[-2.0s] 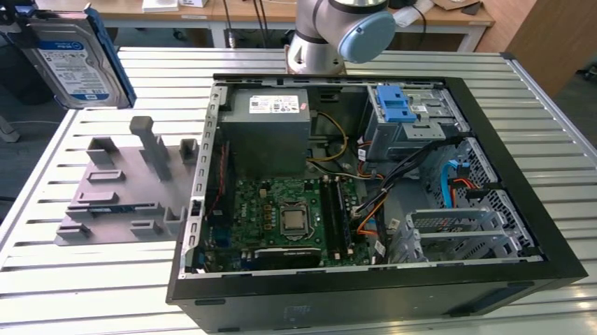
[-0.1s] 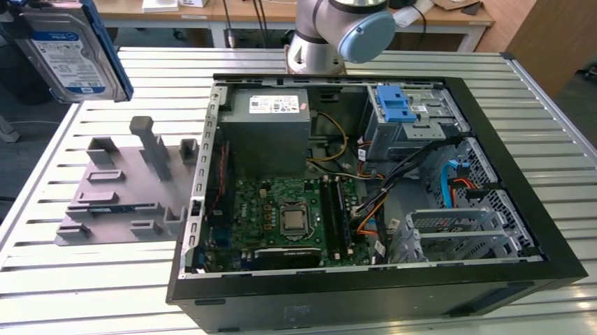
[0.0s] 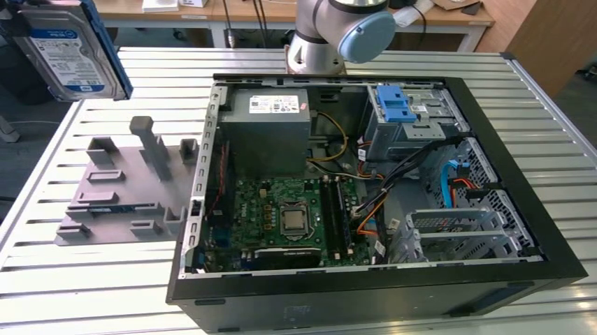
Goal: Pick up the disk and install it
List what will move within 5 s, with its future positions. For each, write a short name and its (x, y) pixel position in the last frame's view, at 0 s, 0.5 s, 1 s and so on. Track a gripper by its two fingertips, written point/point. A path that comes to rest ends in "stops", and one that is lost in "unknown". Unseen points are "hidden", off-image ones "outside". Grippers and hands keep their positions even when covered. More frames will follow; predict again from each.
hard disk in blue caddy: (69, 47) (65, 38) (61, 30) (57, 23) (55, 20) (53, 17) stops
gripper: (35, 29)/(25, 40) (27, 17)/(17, 29) (19, 5)/(8, 16) outside/(1, 5) outside outside outside outside outside outside outside

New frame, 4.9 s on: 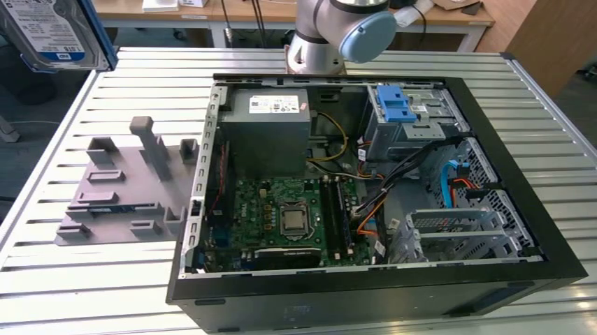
hard disk in blue caddy: (49, 14) (54, 15) (58, 15) (60, 17) (63, 18) (65, 19) (65, 21) (65, 22) (72, 23) (81, 23) (90, 24)
gripper: outside outside outside outside outside outside outside outside/(4, 1) outside/(7, 3) outside/(22, 4) outside/(35, 4)

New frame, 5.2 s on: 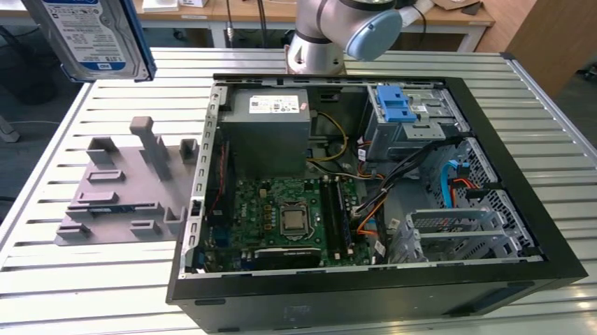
hard disk in blue caddy: (93, 24) (94, 24) (94, 24) (95, 24) (97, 24) (99, 24) (101, 24) (103, 24) stops
gripper: outside/(36, 4) outside/(37, 4) outside/(38, 4) outside/(39, 4) outside/(41, 4) outside/(44, 4) outside/(46, 4) outside/(48, 4) outside/(50, 4) stops

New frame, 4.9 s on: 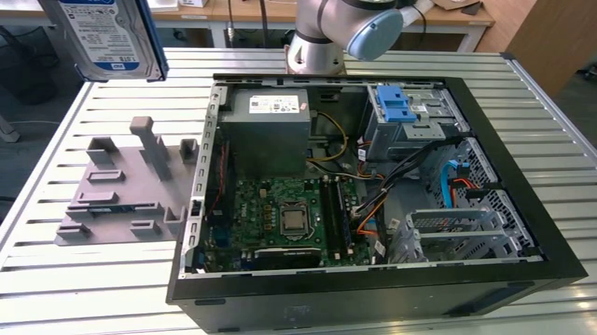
hard disk in blue caddy: (107, 24) (109, 24) (111, 24) (113, 24) (115, 24) (117, 24) (120, 24) (122, 24) (124, 24) stops
gripper: outside/(53, 4) outside/(55, 4) outside/(57, 4) outside/(59, 4) outside/(62, 4) outside/(64, 4) outside/(67, 4) outside/(70, 4) outside/(73, 4) outside/(75, 4) outside/(78, 4)

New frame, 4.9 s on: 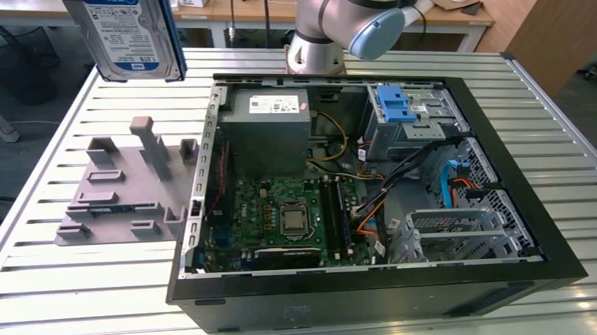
hard disk in blue caddy: (128, 24) (130, 24) (132, 24) (134, 24) (136, 24) (139, 24) (141, 24) (143, 24) (145, 24) stops
gripper: outside/(77, 4) outside/(80, 4) outside/(82, 4) outside/(85, 4) outside/(87, 4) outside/(90, 4) outside/(93, 4) outside/(95, 4) outside/(97, 4) outside/(99, 4) outside/(102, 4)

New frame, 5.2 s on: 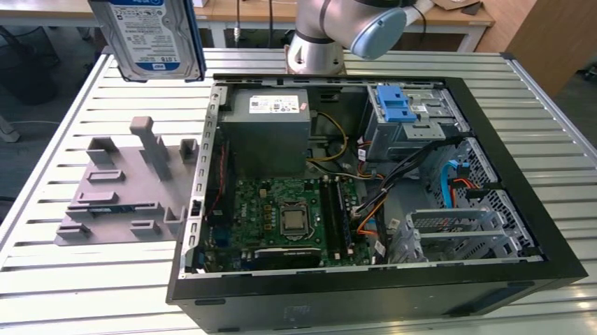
hard disk in blue caddy: (150, 24) (152, 24) (153, 24) (156, 24) (158, 24) (160, 24) (163, 24) (165, 24) (167, 24) (170, 24) (173, 24)
gripper: outside/(103, 5) outside/(105, 5) outside/(107, 5) outside/(109, 5) outside/(112, 5) outside/(114, 5) outside/(117, 5) outside/(120, 5) outside/(123, 5) outside/(125, 5) outside/(129, 5)

